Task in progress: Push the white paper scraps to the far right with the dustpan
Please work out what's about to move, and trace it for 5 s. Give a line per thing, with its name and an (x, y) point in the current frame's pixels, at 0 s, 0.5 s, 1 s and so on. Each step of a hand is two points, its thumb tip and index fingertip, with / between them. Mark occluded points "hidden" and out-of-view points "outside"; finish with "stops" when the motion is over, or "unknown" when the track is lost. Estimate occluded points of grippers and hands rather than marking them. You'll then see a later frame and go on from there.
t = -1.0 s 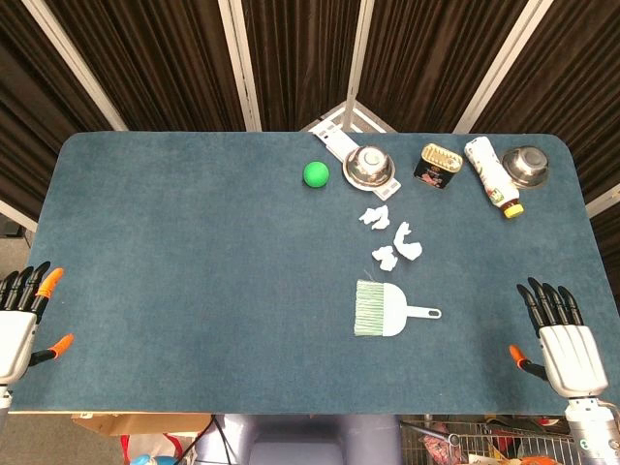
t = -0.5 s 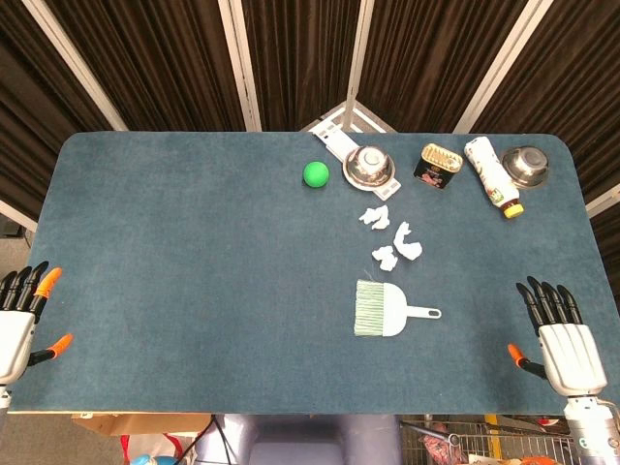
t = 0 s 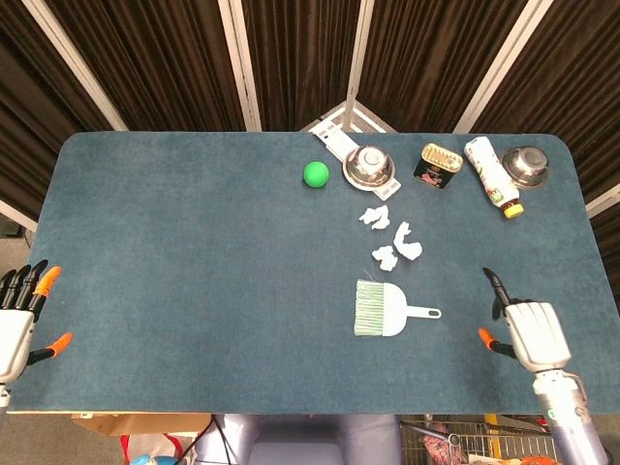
pale green hand brush: (390, 309) (390, 309) (390, 309) (390, 309) (390, 309) (388, 310) (391, 295) (377, 281) (390, 261) (431, 233) (438, 215)
small white paper scrap: (385, 258) (385, 258) (385, 258) (385, 258) (385, 258) (385, 258) (385, 258) (385, 258) hidden hidden (430, 241)
right robot hand: (480, 329)/(483, 268) (433, 322)/(431, 294) (418, 321)/(418, 295) (420, 321)/(421, 302) (419, 319)/(422, 304) (418, 318)/(421, 303) (423, 300)/(425, 285) (410, 282)/(409, 266) (422, 263)/(420, 246) (463, 236)/(460, 219) (468, 218)/(465, 200)

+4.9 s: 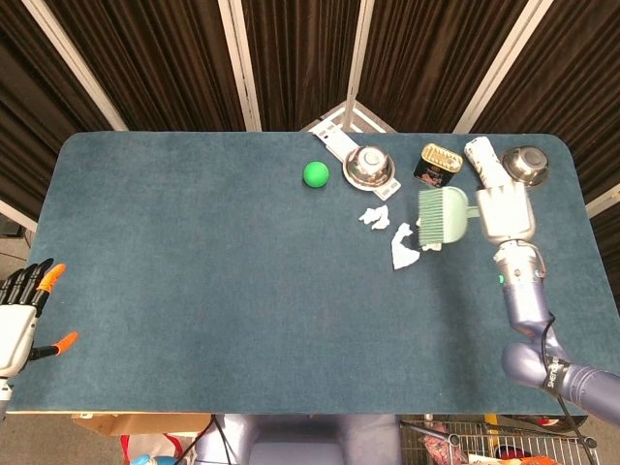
pale green hand brush: (451, 215) (386, 215) (375, 231) (434, 209) (430, 213) (420, 230) (449, 226) (466, 220) (427, 256) (382, 298) (372, 307)
crumpled white paper scrap: (375, 217) hidden hidden (421, 202) hidden (430, 204) stops
curved white paper scrap: (403, 248) (407, 245) (407, 245) (422, 247) (425, 246) hidden (465, 233) stops
small white paper scrap: (429, 240) (431, 242) hidden (428, 229) (432, 235) hidden (443, 220) stops
right robot hand: (483, 219)/(480, 201) (409, 214)/(405, 196) (396, 227)/(390, 210) (451, 208)/(445, 191) (446, 212)/(440, 195) (434, 228)/(427, 210) (462, 225)/(456, 208) (483, 221)/(478, 203) (454, 256)/(448, 237) (416, 295)/(408, 277) (403, 305)/(396, 288)

